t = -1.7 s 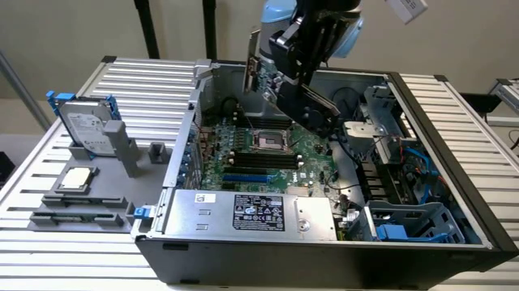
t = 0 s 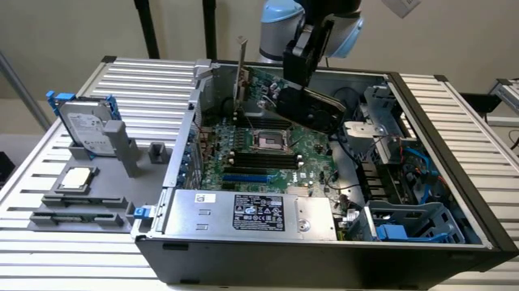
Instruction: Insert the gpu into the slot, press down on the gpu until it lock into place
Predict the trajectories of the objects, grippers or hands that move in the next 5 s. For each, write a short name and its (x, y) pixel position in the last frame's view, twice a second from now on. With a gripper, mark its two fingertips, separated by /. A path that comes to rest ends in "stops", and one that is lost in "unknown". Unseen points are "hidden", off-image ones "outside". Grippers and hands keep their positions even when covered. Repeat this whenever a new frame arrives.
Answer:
graphics card: (289, 100) (289, 101) (289, 101) (288, 102) (288, 103) (285, 105) (279, 108) (270, 112) (262, 116) (255, 120) (252, 125)
gripper: (297, 89)/(293, 95) (296, 91)/(294, 96) (296, 92)/(295, 98) (296, 93)/(296, 100) (296, 94)/(296, 100) (294, 94)/(294, 101) (287, 97)/(288, 104) (279, 102)/(280, 109) (271, 106)/(271, 113) (264, 111)/(264, 118) (261, 115)/(262, 122)

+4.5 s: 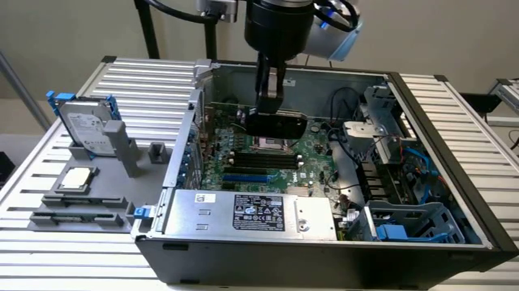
graphics card: (255, 120) (252, 125) (249, 129) (248, 133) (248, 136) (247, 140) (246, 143) (245, 147) (244, 151) stops
gripper: (264, 111)/(264, 118) (261, 115)/(262, 122) (260, 119)/(260, 126) (259, 123)/(260, 130) (258, 127)/(258, 134) (257, 131)/(257, 138) (257, 135)/(257, 141) (257, 138)/(257, 145) (256, 141)/(256, 148) (255, 145)/(255, 152) (254, 148)/(254, 154)

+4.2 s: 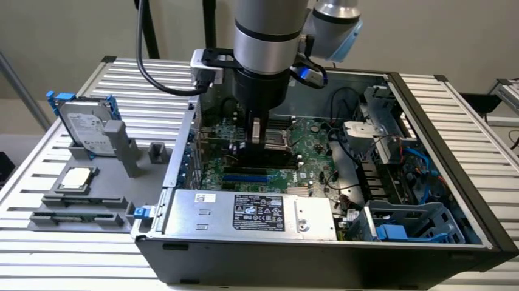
graphics card: (243, 152) (243, 153) (242, 155) (241, 156) (241, 158) (241, 159) (241, 161) stops
gripper: (256, 143)/(256, 150) (254, 146)/(254, 153) (254, 148)/(254, 155) (254, 148)/(254, 155) (254, 149)/(254, 156) (254, 151)/(254, 157) (254, 152)/(254, 159) stops

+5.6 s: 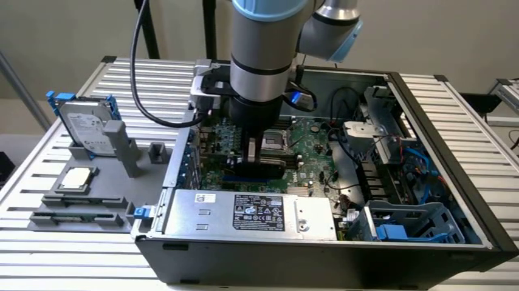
gripper: (253, 157)/(253, 163) (253, 158)/(253, 164) (253, 159)/(253, 165) (253, 160)/(253, 166) (253, 161)/(253, 167) (253, 161)/(254, 167) (253, 155)/(253, 164) (253, 147)/(253, 157) (253, 143)/(253, 152) (253, 143)/(253, 148) (253, 145)/(253, 145)

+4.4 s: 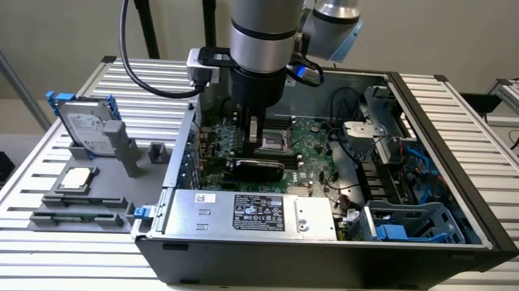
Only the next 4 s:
gripper: (253, 142)/(253, 148) (253, 145)/(253, 145) (249, 146)/(249, 146) (246, 148)/(246, 148) (246, 151)/(246, 151) (246, 153)/(246, 154) (246, 155)/(246, 155) (246, 151)/(246, 151) (247, 143)/(247, 143)

